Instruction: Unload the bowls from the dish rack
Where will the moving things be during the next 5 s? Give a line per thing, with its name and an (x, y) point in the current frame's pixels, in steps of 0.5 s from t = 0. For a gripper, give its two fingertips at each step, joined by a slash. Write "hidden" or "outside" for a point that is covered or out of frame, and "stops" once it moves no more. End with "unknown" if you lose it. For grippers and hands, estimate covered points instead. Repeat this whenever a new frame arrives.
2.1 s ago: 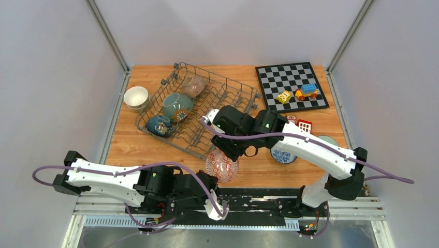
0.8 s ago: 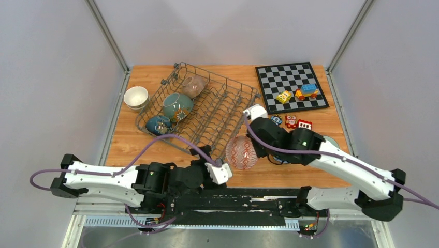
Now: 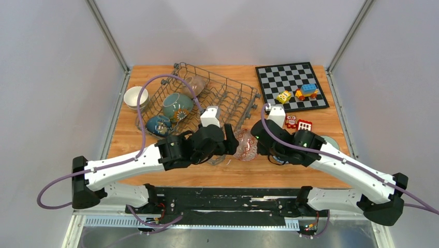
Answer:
red patterned bowl: (245, 145) (243, 146) (243, 147) (243, 147) (248, 147) (269, 144) (283, 143) (283, 145) (283, 148) stops
robot's left gripper: (222, 141)/(238, 142) (229, 142)/(235, 142) (230, 143)/(230, 143) (231, 144)/(231, 144) (222, 143)/(242, 144) (202, 144)/(223, 146) (197, 151)/(217, 152) (198, 151)/(217, 152) stops
robot's right gripper: (259, 144)/(259, 144) (257, 146)/(257, 146) (254, 145)/(258, 145) (253, 145)/(259, 144) (260, 143)/(261, 143) (298, 147)/(298, 147) (295, 148)/(295, 148) (295, 153)/(295, 153) (294, 154)/(295, 155) (290, 152)/(296, 156) (293, 153)/(300, 156)

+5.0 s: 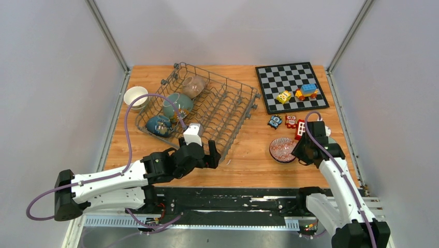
brown bowl: (193, 86) (193, 86) (193, 86) (193, 86) (193, 86) (193, 86) (193, 86) (193, 86) (193, 86) (192, 86) (183, 89)
dark blue bowl: (159, 125) (159, 125) (159, 125) (159, 125) (159, 125) (159, 125) (159, 125) hidden (159, 125) (159, 126) (166, 135)
robot's left gripper: (200, 152)/(220, 154) (200, 152)/(220, 154) (200, 152)/(220, 155) (200, 152)/(220, 155) (201, 153)/(220, 156) (201, 153)/(220, 156) (193, 136)/(214, 142) (162, 127)/(184, 125) (164, 142)/(184, 139) (162, 143)/(182, 139) (161, 141)/(181, 138)
robot's right gripper: (294, 153)/(299, 157) (295, 156)/(296, 156) (295, 156)/(295, 156) (294, 156)/(294, 156) (293, 156)/(293, 157) (290, 150)/(299, 157) (268, 128)/(279, 127) (231, 135)/(242, 132) (232, 138)/(245, 137) (233, 134)/(238, 134) (244, 119)/(245, 120)

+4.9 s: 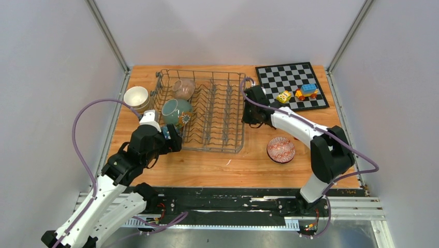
wire dish rack: (200, 111) (202, 110) (208, 109) stops
green flower bowl with white interior: (177, 112) (178, 116) (187, 116) stops
dark blue bowl: (165, 134) (173, 139) (188, 139) (192, 139) stops
robot's left gripper: (161, 141)/(181, 138) (160, 140)/(181, 138) (161, 140)/(181, 137) (161, 140)/(182, 137) (166, 140)/(186, 137) (158, 140)/(178, 134) (168, 124)/(183, 118) (169, 122)/(181, 116) (170, 122)/(182, 116) (169, 121)/(179, 114) (168, 120)/(178, 114)
robot's right gripper: (243, 121)/(245, 121) (246, 113)/(247, 113) (257, 108)/(258, 108) (256, 102)/(265, 104) (230, 104)/(238, 104) (203, 110)/(214, 112) (200, 111)/(210, 115) (198, 110)/(207, 115) (197, 111)/(203, 115) (194, 111)/(198, 115) (191, 111)/(194, 114)

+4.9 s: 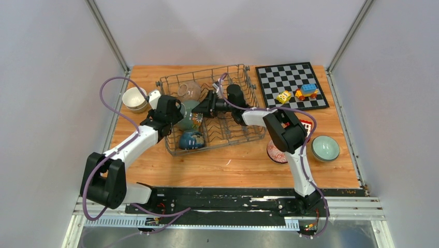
green flower bowl with white interior: (188, 115) (187, 114) (186, 114) (185, 114) (184, 114) (183, 114) (181, 113) (179, 111) (185, 107) (195, 102) (204, 97)
robot's left gripper: (168, 120)/(178, 114) (166, 120)/(177, 114) (166, 120)/(176, 114) (164, 120)/(174, 114) (162, 121)/(172, 115) (161, 122)/(172, 115) (159, 118)/(170, 111) (154, 113)/(166, 104) (152, 113)/(164, 104) (147, 101)/(159, 91) (158, 98)/(170, 89)
robot's right gripper: (192, 111)/(194, 114) (188, 112)/(190, 115) (187, 113)/(188, 114) (184, 110)/(185, 112) (182, 109)/(182, 110) (180, 107)/(180, 108) (178, 105)/(178, 106) (177, 104)/(177, 104) (174, 97)/(174, 97) (179, 91)/(179, 92) (193, 95)/(193, 95)

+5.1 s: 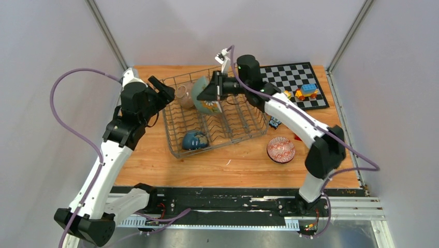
green flower bowl with white interior: (206, 97) (225, 109) (238, 128) (234, 149) (231, 157) (230, 158) (228, 159) (228, 161) (226, 163) (216, 151) (203, 141)
robot's left gripper: (161, 97)/(173, 88) (174, 94)/(186, 86) (181, 103)/(200, 102) (185, 120)/(204, 130) (197, 133)/(214, 149) (204, 137)/(219, 152) (210, 144)/(219, 152) (216, 148)/(216, 149) (214, 150)/(214, 151) (204, 144)/(205, 144) (190, 139)/(191, 139)
robot's right gripper: (197, 97)/(198, 97) (218, 116)/(220, 115) (228, 149)/(229, 147) (233, 171)/(233, 169) (234, 178)/(234, 176) (232, 179)/(231, 177) (232, 179)/(231, 177) (231, 180)/(231, 179) (229, 185)/(225, 172) (223, 187)/(224, 164) (234, 144)/(250, 134)

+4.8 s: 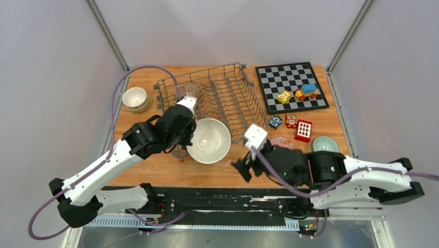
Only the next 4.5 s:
green flower bowl with white interior: (209, 141) (188, 136) (165, 125) (148, 125) (134, 127) (135, 129) (135, 132) stops
robot's left gripper: (192, 134)/(192, 134) (180, 144)/(180, 144) (145, 131)/(145, 130) (128, 129)/(128, 129) (128, 144)/(128, 143) (132, 152)/(132, 151) (134, 156)/(134, 155) (133, 153)/(133, 147) (129, 151)/(130, 135) (126, 116)/(138, 98)
robot's right gripper: (231, 162)/(244, 144) (227, 143)/(244, 137) (233, 147)/(249, 141) (238, 156)/(254, 148) (243, 159)/(258, 151) (244, 158)/(259, 151) (242, 158)/(257, 151) (242, 157)/(257, 150) (241, 157)/(258, 149) (234, 141)/(252, 130)

